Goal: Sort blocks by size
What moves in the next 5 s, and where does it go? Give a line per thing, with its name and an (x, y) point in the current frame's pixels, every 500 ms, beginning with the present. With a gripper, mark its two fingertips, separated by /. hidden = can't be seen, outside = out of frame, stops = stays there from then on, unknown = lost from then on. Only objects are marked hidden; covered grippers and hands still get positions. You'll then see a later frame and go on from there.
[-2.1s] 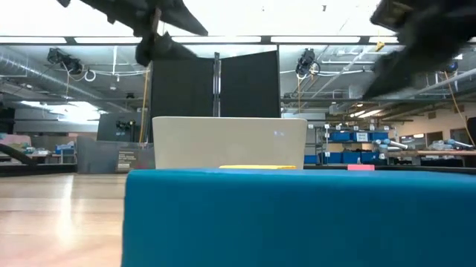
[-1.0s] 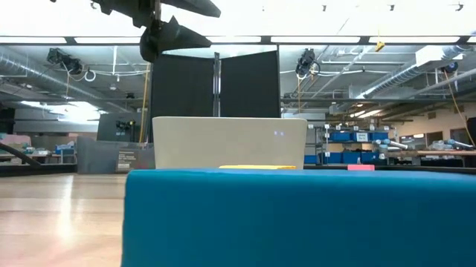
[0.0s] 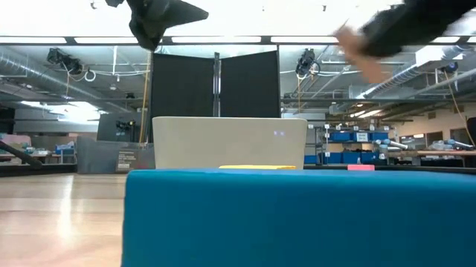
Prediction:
yellow block: (257, 182) (257, 182) (257, 182) (257, 182) (257, 182) (250, 101) (190, 69) (135, 104) (109, 146) (100, 165) (100, 165)
robot's left gripper: (207, 15)/outside (235, 6)/outside (256, 35)/outside (279, 120)/(250, 101) (272, 195)/(252, 211) (278, 144)/(271, 145) (195, 55)/(196, 48) (130, 108)/(139, 106) (124, 119)/(149, 112) (161, 85)/(173, 70) (165, 49)/(165, 31)
robot's right gripper: (365, 59)/(355, 64) (254, 80)/(255, 88) outside/(271, 13) outside outside outside outside outside/(283, 17) outside/(254, 16) outside/(297, 39) (439, 119)/(280, 152)

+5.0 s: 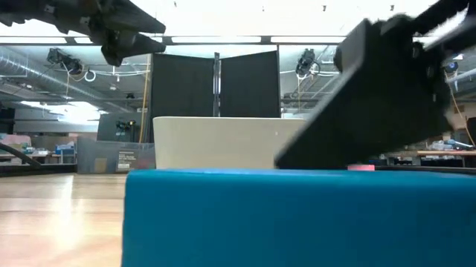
long teal block: (306, 222) (313, 222) hidden (252, 46) (249, 113) hidden hidden hidden hidden hidden hidden
long wooden block: hidden hidden (229, 186) (229, 186) (229, 186) (229, 186) (231, 180) (231, 79) hidden hidden hidden
robot's left gripper: (165, 48)/(165, 30) (176, 49)/(170, 28) (195, 28)/(180, 2) (227, 108)/(221, 109) (229, 131)/(222, 136) (224, 176)/(214, 188) (219, 193)/(216, 196) (222, 89)/(223, 88) (215, 125)/(219, 123) (226, 83)/(232, 73) (216, 91)/(225, 83)
robot's right gripper: (438, 165)/(280, 165) outside/(282, 242) outside/(257, 7) (256, 61)/(260, 61) (247, 94)/(257, 93) outside/(285, 2) outside outside/(288, 3) (325, 97)/(336, 91) (327, 147)/(332, 143) (332, 174)/(334, 169)

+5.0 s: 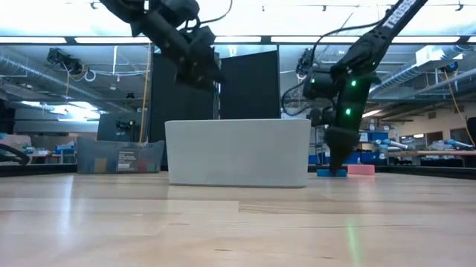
long teal block: (332, 173) (308, 146) (284, 119) (264, 117) hidden hidden hidden hidden hidden hidden hidden
robot's left gripper: (216, 90)/(225, 82) (220, 121)/(230, 115) (227, 142)/(238, 138) (234, 140)/(246, 135) (236, 144)/(249, 140) (243, 159)/(258, 155) (244, 164)/(257, 163) (245, 165)/(255, 165) stops
robot's right gripper: (332, 172)/(334, 167) (335, 183)/(336, 181) (308, 132)/(311, 133) (256, 117)/(261, 122) (274, 13)/(284, 31) outside/(300, 5) stops

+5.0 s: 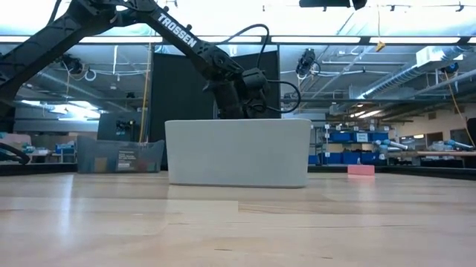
green block: hidden hidden hidden hidden (140, 135) (134, 165) stops
pink block: (361, 170) (361, 170) (361, 170) (361, 170) (361, 170) (361, 170) (361, 170) (361, 170) (346, 160) (320, 143) hidden
robot's left gripper: (247, 165)/(253, 166) (244, 160)/(248, 160) (231, 136)/(235, 136) (184, 127)/(187, 127) (131, 129)/(136, 130) (131, 135)/(140, 137) (158, 106)/(166, 103) (163, 60)/(169, 52) (163, 43)/(167, 31) (148, 17)/(150, 3) (141, 27)/(142, 13)
robot's right gripper: outside/(300, 5) outside/(301, 5) outside/(301, 3) outside/(300, 3) (286, 26)/(298, 32) (328, 116)/(344, 114) (351, 149)/(369, 146) (353, 170)/(370, 166) (359, 173)/(366, 170) (334, 161)/(337, 161) (279, 96)/(280, 100)

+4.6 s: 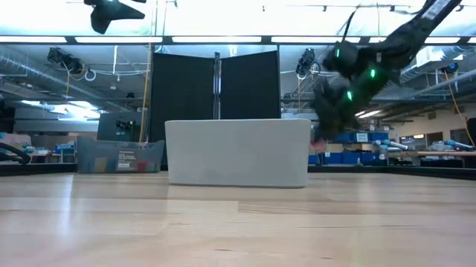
robot's left gripper: (144, 17)/(146, 2) (142, 30)/(143, 16) (147, 52)/(147, 40) (146, 64)/(146, 64) (139, 72)/(139, 72) (137, 72)/(137, 72) (137, 65)/(137, 65) (128, 49)/(128, 49) (126, 71)/(126, 71) (127, 92)/(127, 91) (128, 91)/(127, 90)
robot's right gripper: (317, 148)/(319, 149) (280, 95)/(281, 103) (282, 58)/(281, 63) (341, 57)/(340, 58) (368, 65)/(368, 65) (384, 63)/(384, 63) (388, 57)/(388, 57) (385, 60)/(382, 61) stops

